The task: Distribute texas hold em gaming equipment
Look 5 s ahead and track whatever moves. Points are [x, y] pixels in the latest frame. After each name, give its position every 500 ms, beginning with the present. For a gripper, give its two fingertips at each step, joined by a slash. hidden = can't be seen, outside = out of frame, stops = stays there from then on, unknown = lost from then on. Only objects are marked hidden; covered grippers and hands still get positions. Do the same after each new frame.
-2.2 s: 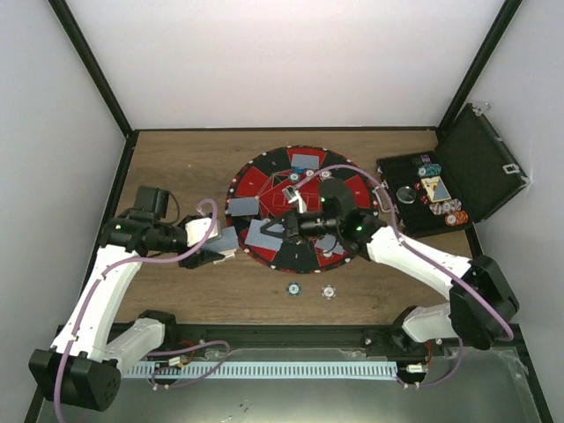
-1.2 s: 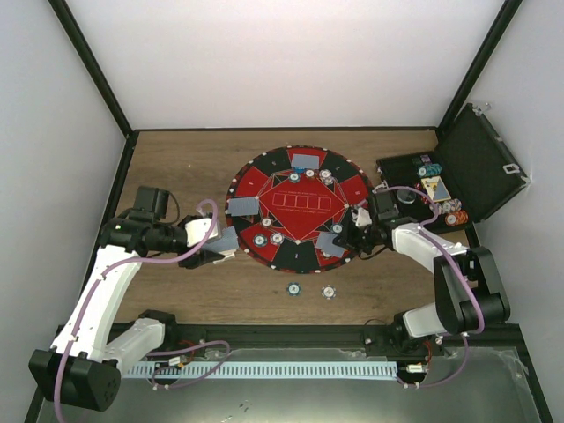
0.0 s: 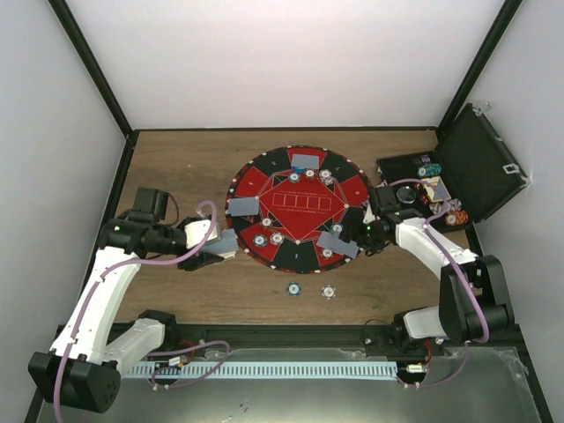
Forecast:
blue-backed court card: [220, 242] [220, 242] [221, 242] [225, 241] [231, 239] [238, 234] [244, 229] [271, 197] hidden hidden [284, 199]
robot's right gripper: [340, 236]/[359, 243] [259, 223]/[281, 227] [216, 244]/[236, 248] [212, 244]/[229, 249] [227, 237]/[240, 242] [236, 231]/[242, 234] [248, 228]/[248, 229] [283, 195]/[284, 195] [279, 176]/[280, 176] [281, 185]/[281, 185] [278, 206]/[284, 197]

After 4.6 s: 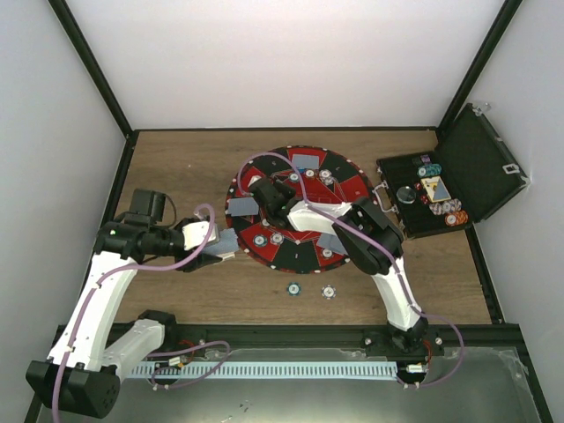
blue-backed court card: [221, 241] [221, 241] [221, 240] [221, 239] [221, 239] [221, 239] [222, 240] [226, 239] [236, 237] [248, 230] [288, 183]
robot's right gripper: [281, 189]/[281, 188] [277, 212]/[285, 199] [263, 192]/[291, 175] [256, 194]/[279, 192] [231, 226]/[249, 227] [214, 237]/[231, 241] [213, 235]/[228, 239] [224, 236]/[236, 239] [237, 233]/[242, 234] [253, 224]/[253, 224] [291, 177]/[292, 177]

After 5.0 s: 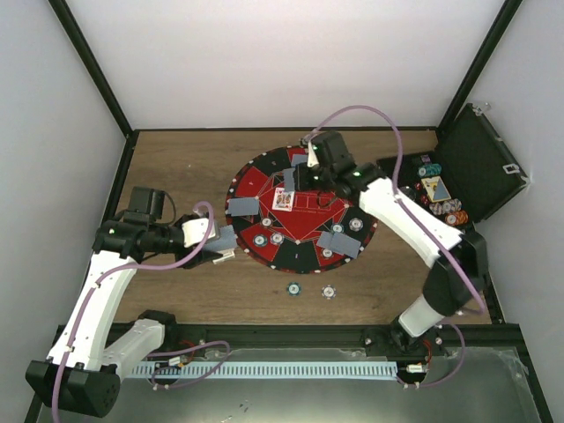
blue-backed court card: [291, 180] hidden hidden hidden hidden hidden hidden [297, 200] hidden [297, 200] [297, 200]
robot's right gripper: [295, 175]/[295, 175] [296, 184]/[296, 184] [292, 199]/[292, 198] [287, 220]/[300, 200] [287, 218]/[307, 201] [293, 223]/[314, 208] [293, 210]/[314, 197] [276, 192]/[306, 183] [241, 224]/[263, 224] [218, 236]/[236, 239] [207, 239]/[224, 243]

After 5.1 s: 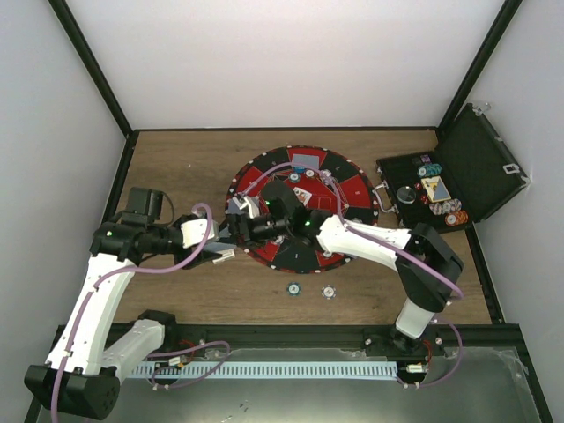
blue-backed red number card: [219, 240] [227, 238] [231, 237] [259, 209] [289, 172] hidden hidden hidden [306, 208] stops
robot's right gripper: [211, 237]/[226, 241] [225, 235]/[234, 237] [236, 231]/[237, 231] [268, 206]/[269, 206] [304, 162]/[305, 162] [305, 187]/[305, 187] [298, 206]/[301, 202] [283, 213]/[306, 191] [244, 196]/[271, 189] [228, 232]/[248, 231] [213, 239]/[231, 240]

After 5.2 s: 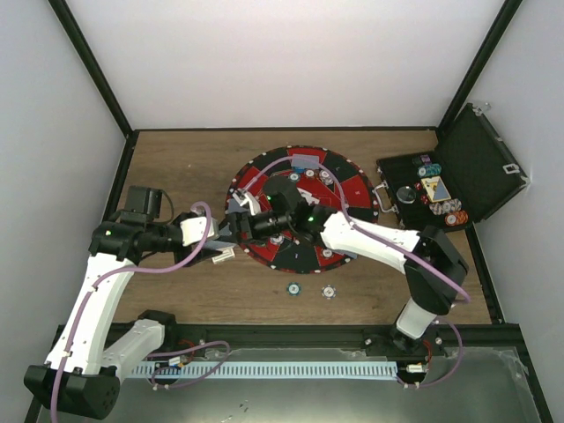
blue-backed playing card: [218, 237] [222, 237] [230, 233] [242, 226] [289, 200] [318, 195] [323, 199] [324, 198] [324, 200] hidden [324, 200]
robot's right gripper: [210, 238]/[227, 239] [212, 234]/[225, 237] [227, 230]/[235, 232] [241, 221]/[242, 221] [288, 193]/[289, 193] [321, 195]/[321, 196] [324, 192]/[324, 193] [328, 192]/[342, 196] [295, 171]/[320, 178] [224, 224]/[243, 227] [210, 237]/[226, 241]

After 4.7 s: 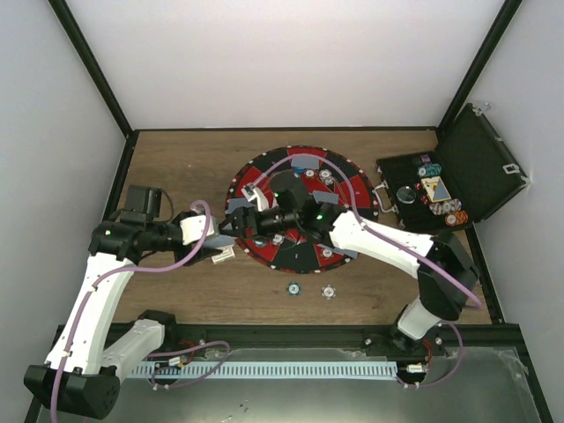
blue-backed card deck: [217, 236] [217, 236] [217, 236] [217, 236] [206, 235] [190, 242] [183, 251] [185, 257] stops
blue-backed playing card: [217, 235] [218, 236] [232, 234] [251, 225] [299, 209] [324, 204] [324, 207] stops
robot's left gripper: [217, 228]/[221, 251] [217, 228]/[221, 251] [216, 229]/[220, 251] [216, 230]/[220, 252] [212, 228]/[218, 247] [178, 233]/[186, 249] [179, 250]/[187, 266] [178, 247]/[189, 272] [175, 234]/[187, 262] [165, 193]/[193, 204] [172, 201]/[202, 208]
robot's right gripper: [217, 231]/[234, 234] [209, 236]/[225, 240] [228, 231]/[237, 234] [244, 225]/[244, 225] [312, 188]/[312, 188] [321, 204]/[322, 204] [320, 204]/[324, 207] [321, 200]/[336, 206] [325, 179]/[354, 186] [362, 195]/[394, 202] [383, 203]/[416, 214]

